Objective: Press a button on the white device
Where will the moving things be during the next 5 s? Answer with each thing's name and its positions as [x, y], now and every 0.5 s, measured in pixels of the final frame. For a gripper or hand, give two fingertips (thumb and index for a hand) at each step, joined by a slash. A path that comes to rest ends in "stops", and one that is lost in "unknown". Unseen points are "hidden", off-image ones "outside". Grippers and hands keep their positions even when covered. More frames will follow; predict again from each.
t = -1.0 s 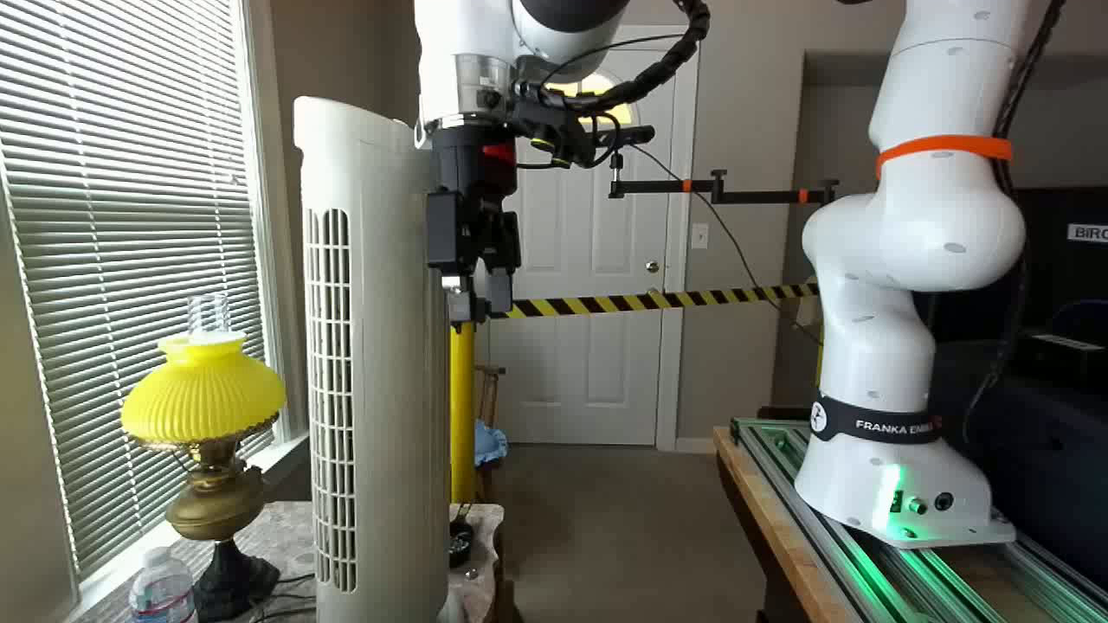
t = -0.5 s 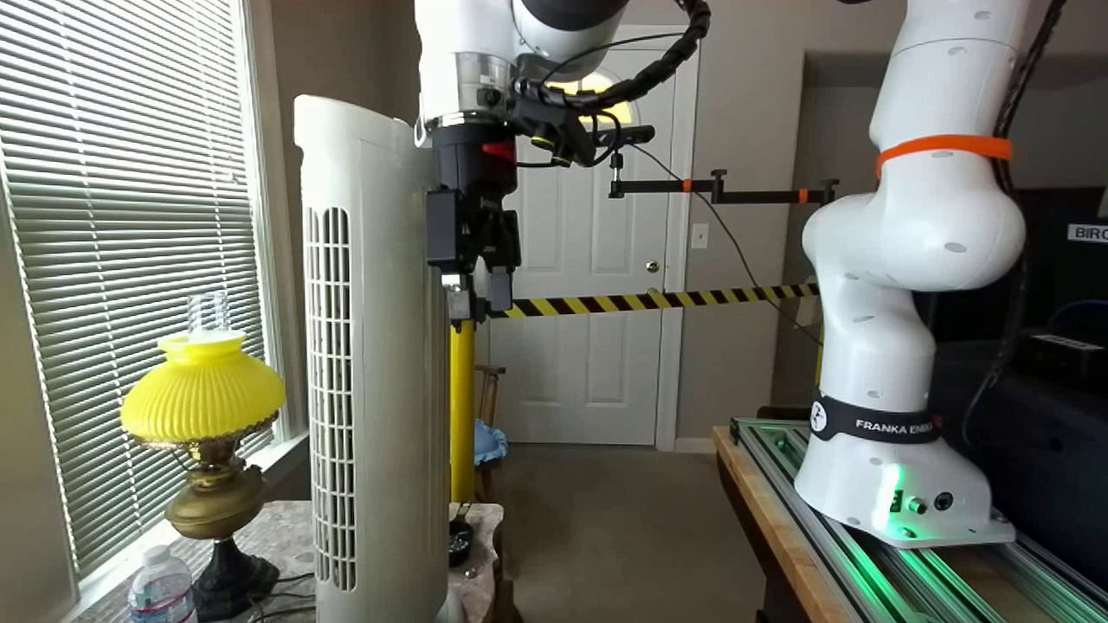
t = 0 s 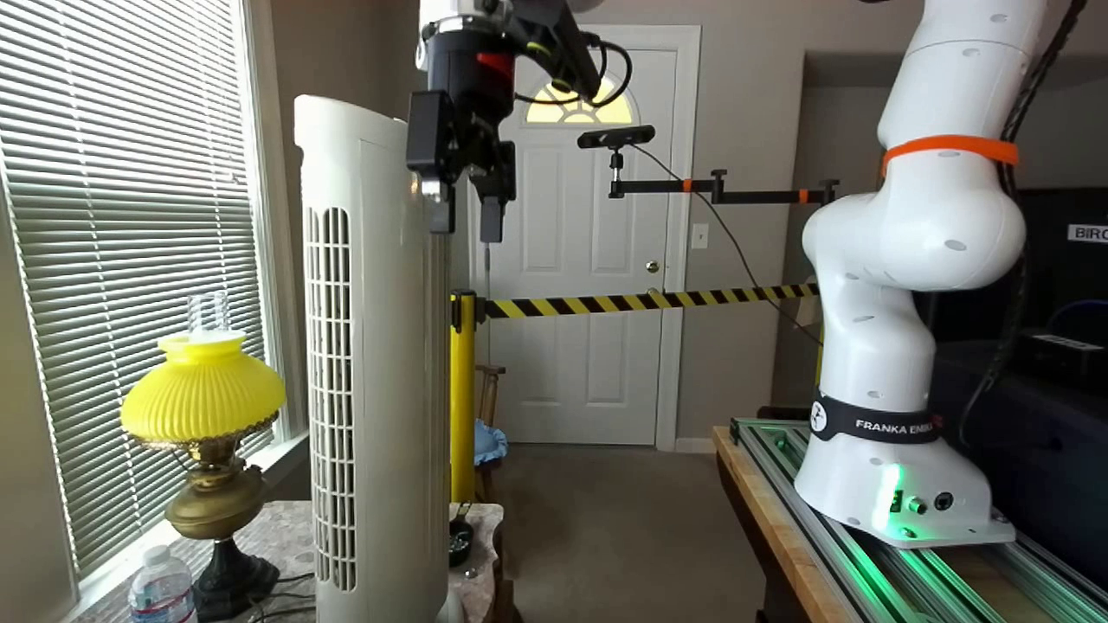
human hand: outside outside outside outside outside [1098, 124]/[1103, 141] [1101, 146]/[1106, 158] [1099, 162]/[1106, 174] [1096, 178]/[1106, 190] outside outside
gripper: [489, 244]/[444, 238] [517, 126]/[461, 94] [518, 58]/[463, 19] outside outside outside [434, 19]/outside [425, 41]/[423, 38] [422, 67]/[422, 67] [417, 81]/[417, 81] [411, 92]/[411, 92]

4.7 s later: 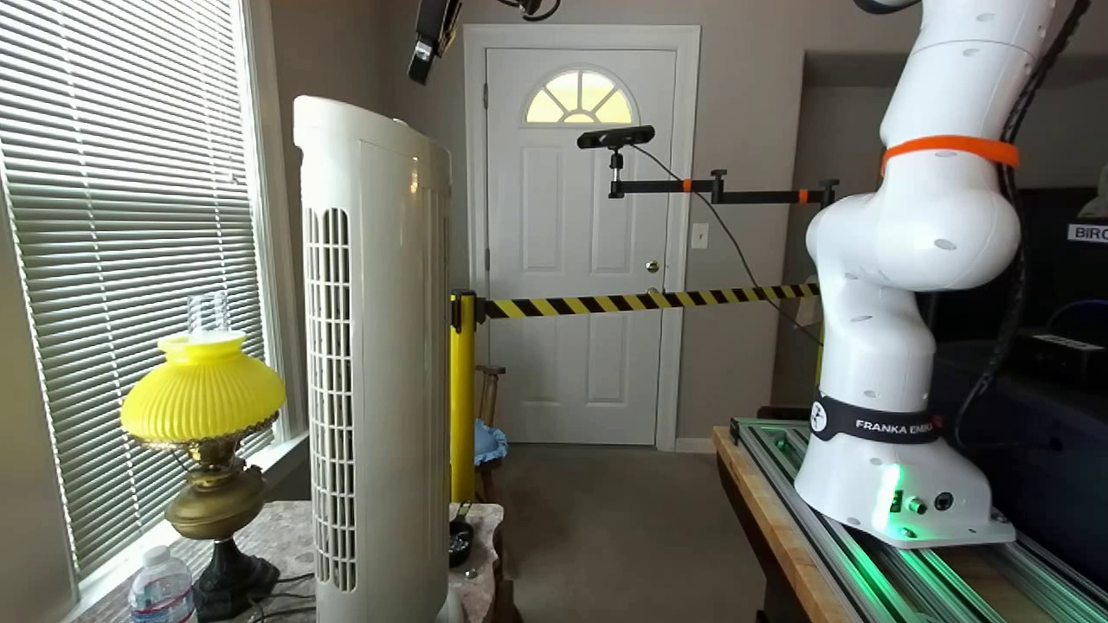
gripper: [416, 83]/[416, 83] [408, 97]/[408, 97] [401, 108]/[401, 108] [402, 110]/[402, 110] [404, 119]/[404, 119] [407, 130]/[407, 130] [407, 131]/[407, 131] [401, 133]/[401, 132] [407, 132]/[407, 132] [426, 90]/[425, 86] [472, 72]/[458, 55]

